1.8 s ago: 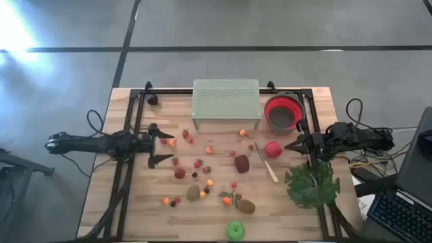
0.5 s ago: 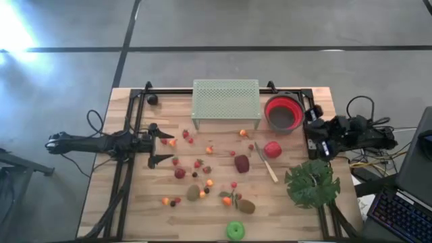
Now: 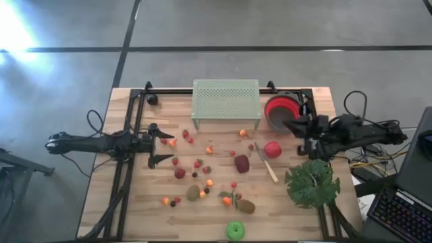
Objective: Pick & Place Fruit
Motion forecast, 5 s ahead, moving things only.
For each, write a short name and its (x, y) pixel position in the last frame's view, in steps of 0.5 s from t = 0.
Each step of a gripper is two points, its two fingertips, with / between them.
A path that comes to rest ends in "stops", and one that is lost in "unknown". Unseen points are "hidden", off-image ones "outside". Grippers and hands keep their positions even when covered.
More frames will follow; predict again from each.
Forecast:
robot's right gripper: (282, 121)/(282, 121) (268, 115)/(268, 115) (260, 124)/(260, 124) (257, 125)/(257, 125) (274, 102)/(274, 102) (288, 99)/(288, 99) (283, 100)/(288, 97) (288, 100)/(296, 97) (278, 99)/(284, 96) (273, 102)/(277, 97) (272, 102)/(274, 97)

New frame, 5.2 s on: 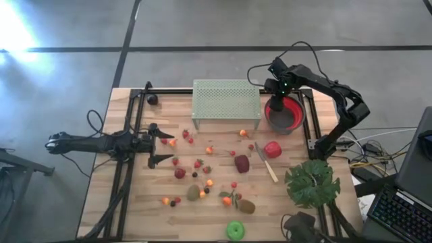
robot's right gripper: (272, 102)/(274, 97) (273, 105)/(274, 99) (276, 102)/(277, 98) (276, 100)/(276, 95) (273, 100)/(274, 95) (274, 100)/(275, 96) (272, 101)/(272, 94) (273, 102)/(273, 96) (275, 100)/(274, 98) (278, 100)/(278, 99) (284, 93)/(284, 92)

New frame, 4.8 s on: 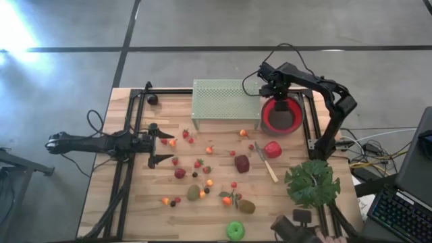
red and grey colander: (281, 115) (285, 104) (290, 94) (269, 82) (254, 78) (248, 86) (246, 91) (243, 94) stops
robot's right gripper: (281, 98)/(281, 97) (288, 87)/(288, 87) (298, 78)/(298, 78) (293, 67)/(293, 67) (271, 74)/(271, 73) (264, 80)/(264, 80) (261, 82)/(262, 82) (258, 86)/(258, 85) (257, 86)/(258, 86) (257, 86)/(259, 85) (260, 84)/(264, 81)

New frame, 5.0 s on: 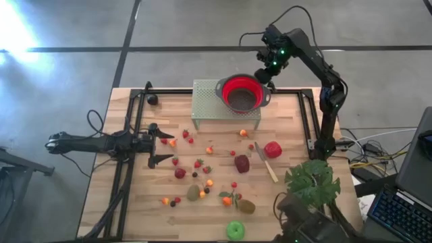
robot's right gripper: (260, 84)/(264, 81) (260, 80)/(263, 76) (243, 93)/(243, 90) (239, 123)/(239, 122) (239, 141)/(239, 141) (224, 136)/(224, 136) (236, 144)/(236, 144) (245, 150)/(245, 150) (251, 156)/(251, 155) (250, 172)/(250, 172) (252, 187)/(252, 187)

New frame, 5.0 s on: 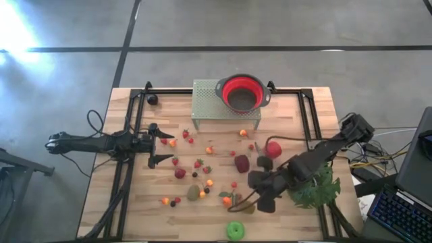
robot's right gripper: (252, 187)/(252, 187) (252, 198)/(252, 198) (252, 204)/(252, 200) (254, 214)/(253, 201) (249, 214)/(248, 197) (249, 212)/(249, 195) (247, 214)/(247, 197) (250, 211)/(251, 195) (249, 210)/(250, 198) stops

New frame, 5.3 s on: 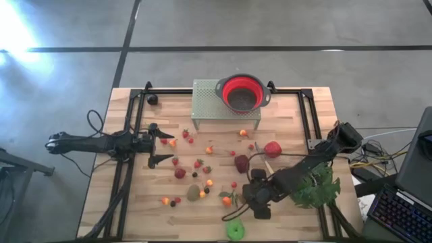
robot's right gripper: (251, 201)/(250, 191) (245, 172)/(245, 163) (244, 115)/(247, 106) (245, 97)/(249, 91) (245, 95)/(249, 89) (244, 96)/(250, 88) (247, 93)/(253, 85) (249, 115)/(251, 108) (255, 138)/(257, 133) (253, 146)/(254, 143) (251, 150)/(253, 145)

